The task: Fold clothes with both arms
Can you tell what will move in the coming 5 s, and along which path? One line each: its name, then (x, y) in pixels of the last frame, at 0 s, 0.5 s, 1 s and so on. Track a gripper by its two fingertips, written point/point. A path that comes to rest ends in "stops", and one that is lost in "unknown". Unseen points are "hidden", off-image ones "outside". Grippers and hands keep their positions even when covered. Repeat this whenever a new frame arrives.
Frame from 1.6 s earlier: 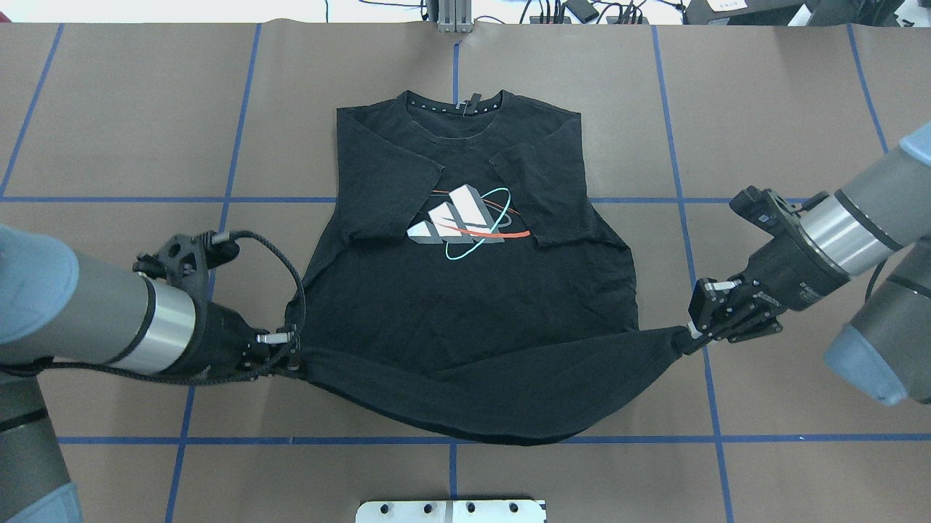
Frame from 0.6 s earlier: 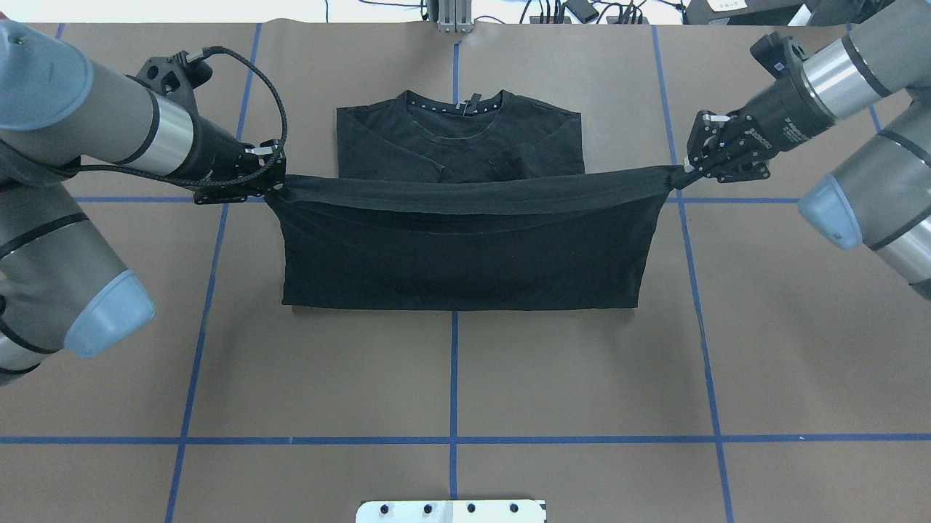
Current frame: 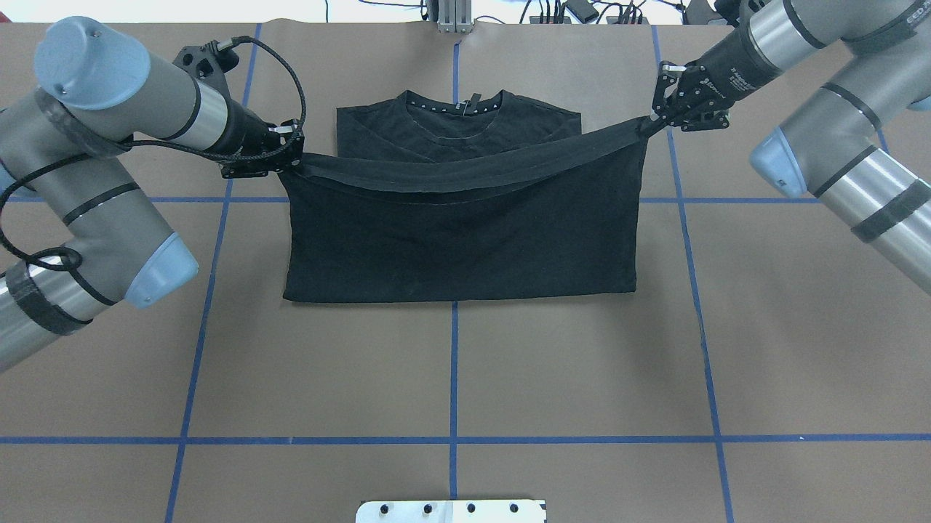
black T-shirt: (463, 203) (461, 201) (460, 198) (460, 195) (459, 191) stops
robot's left gripper: (298, 170)/(300, 169) (304, 165)/(305, 165) (299, 150)/(300, 149) (307, 131)/(308, 130) (314, 116)/(315, 115) (301, 113)/(302, 112) (295, 111)/(296, 110) (299, 104)/(301, 103) (303, 105)/(312, 100) (284, 108)/(325, 88) (278, 102)/(324, 78)
robot's right gripper: (642, 132)/(643, 133) (623, 129)/(624, 130) (627, 127)/(629, 127) (626, 114)/(627, 115) (609, 95)/(611, 96) (615, 96)/(616, 97) (634, 100)/(636, 100) (622, 89)/(623, 90) (612, 84)/(613, 84) (601, 80)/(628, 96) (593, 91)/(636, 118)

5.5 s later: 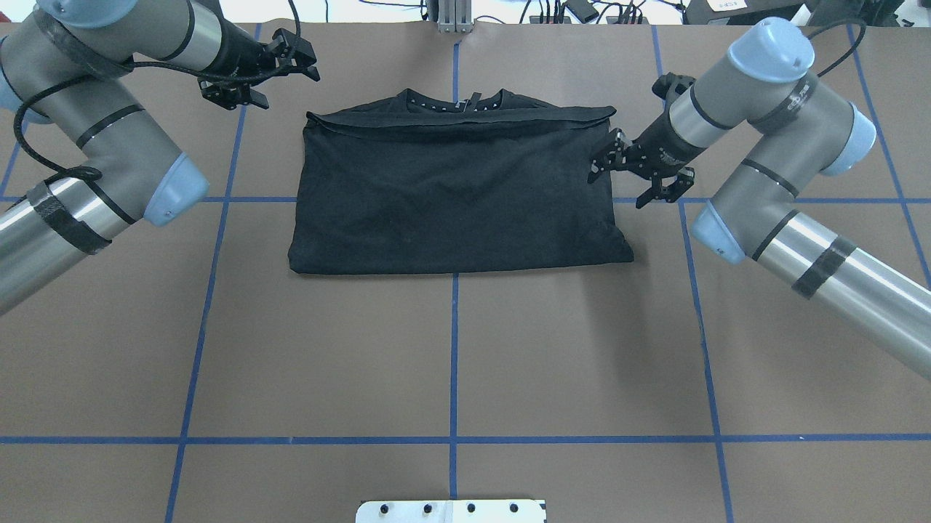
black T-shirt: (458, 186) (458, 186) (458, 186) (458, 186) (458, 186) (459, 212) (459, 246) (460, 280) (466, 311) (467, 319) (467, 319)
robot's left gripper: (269, 102)/(316, 78) (269, 101)/(317, 75) (270, 101)/(318, 75) (270, 100)/(319, 75) (270, 100)/(319, 74) (270, 100)/(318, 75) (267, 103)/(315, 77) (264, 104)/(313, 79) (264, 105)/(312, 80) (262, 119)/(310, 95) (274, 174)/(322, 155)
robot's right gripper: (590, 180)/(635, 202) (592, 220)/(636, 240) (593, 228)/(638, 248) (590, 235)/(633, 253) (605, 241)/(613, 245) (607, 261)/(608, 262) (572, 330)/(574, 331) (525, 433)/(526, 433) (505, 472)/(513, 473) (500, 386)/(544, 400) (529, 252)/(581, 279)

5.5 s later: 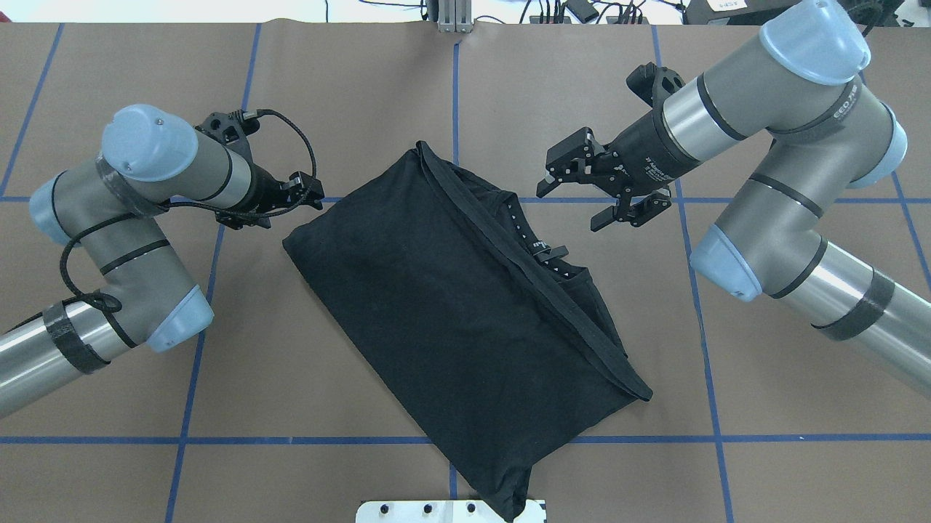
black T-shirt: (467, 320) (467, 320) (467, 320) (467, 320) (469, 319) (468, 314) (457, 296) (457, 275) (458, 263) stops
robot's left gripper: (271, 220)/(318, 204) (272, 232)/(318, 217) (283, 249)/(324, 237) (289, 251)/(321, 242) (305, 245)/(313, 243) (304, 229)/(306, 229) (312, 186)/(313, 185) (351, 143)/(353, 142) (375, 116)/(377, 115) (364, 102)/(387, 93) (322, 90)/(368, 72)
robot's right gripper: (539, 195)/(589, 225) (541, 189)/(590, 220) (542, 188)/(591, 219) (542, 186)/(591, 217) (542, 186)/(591, 218) (540, 189)/(590, 221) (539, 193)/(588, 224) (539, 195)/(588, 226) (540, 195)/(589, 225) (539, 197)/(587, 226) (519, 214)/(568, 235)

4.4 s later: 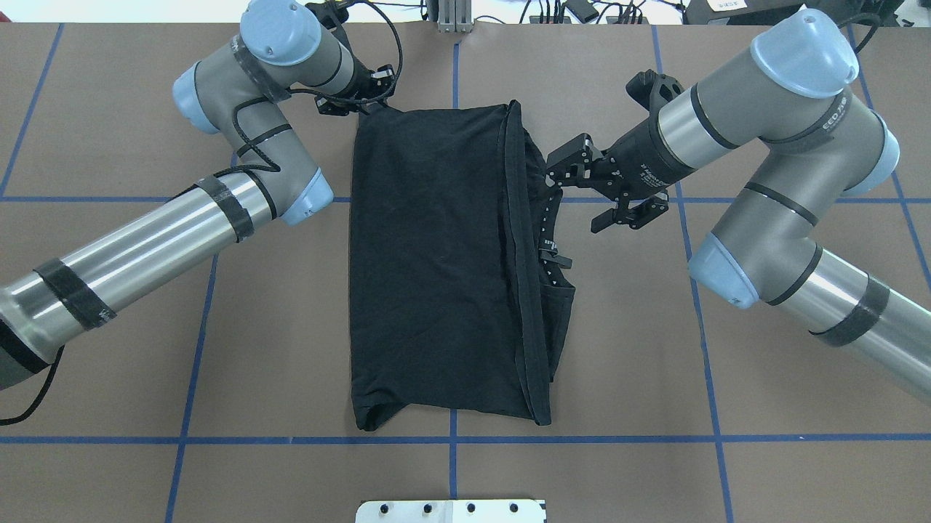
robot's left gripper: (368, 108)/(384, 101) (331, 87)/(377, 69) (285, 105)/(331, 89) (255, 116)/(302, 101) (252, 117)/(299, 103) (253, 118)/(299, 104) (256, 117)/(302, 102) (257, 116)/(304, 101) (257, 116)/(304, 102) (257, 117)/(304, 102) (251, 122)/(298, 108)
robot's right gripper: (540, 197)/(589, 226) (521, 206)/(570, 231) (507, 244)/(561, 253) (489, 263)/(544, 260) (500, 273)/(553, 265) (508, 274)/(560, 264) (529, 258)/(580, 246) (571, 251)/(622, 236) (592, 251)/(645, 235) (549, 286)/(605, 276) (511, 365)/(571, 354)

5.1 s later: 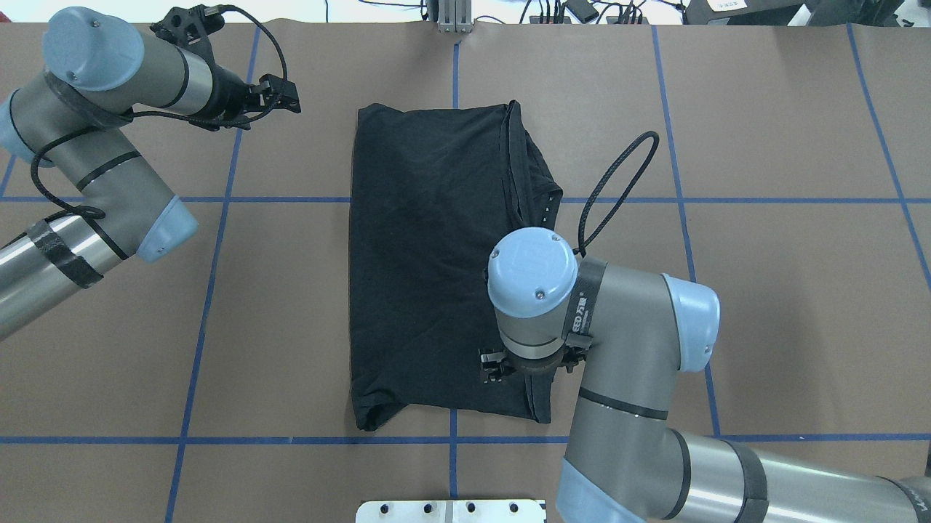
black T-shirt: (457, 263) (457, 263) (457, 263) (457, 263) (457, 263) (457, 263) (458, 263) (463, 269) (471, 276) stops
robot's right gripper: (507, 379)/(566, 366) (510, 397)/(562, 382) (516, 399)/(537, 392) (523, 397)/(541, 391) (525, 400)/(542, 393) (537, 395)/(537, 395) (545, 378)/(545, 378) (576, 398)/(576, 398) (596, 418)/(600, 417) (578, 398)/(611, 392) (549, 340)/(606, 326)

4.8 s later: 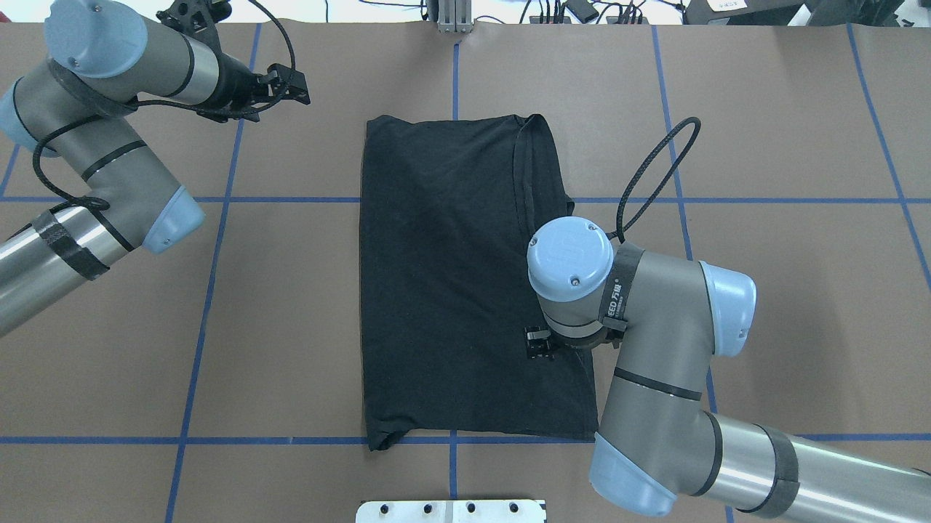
robot's left gripper: (260, 115)/(307, 100) (261, 114)/(308, 99) (261, 113)/(308, 98) (262, 113)/(309, 98) (263, 113)/(309, 98) (264, 112)/(311, 97) (265, 112)/(312, 97) (270, 104)/(317, 89) (271, 89)/(320, 73) (272, 80)/(321, 63) (271, 80)/(320, 63)
robot's right gripper: (555, 357)/(611, 346) (536, 317)/(589, 301) (535, 312)/(587, 295) (542, 314)/(593, 297) (555, 308)/(605, 291) (584, 294)/(634, 275) (615, 285)/(667, 267) (567, 256)/(619, 238) (533, 244)/(582, 226) (526, 245)/(572, 228) (518, 242)/(564, 225)

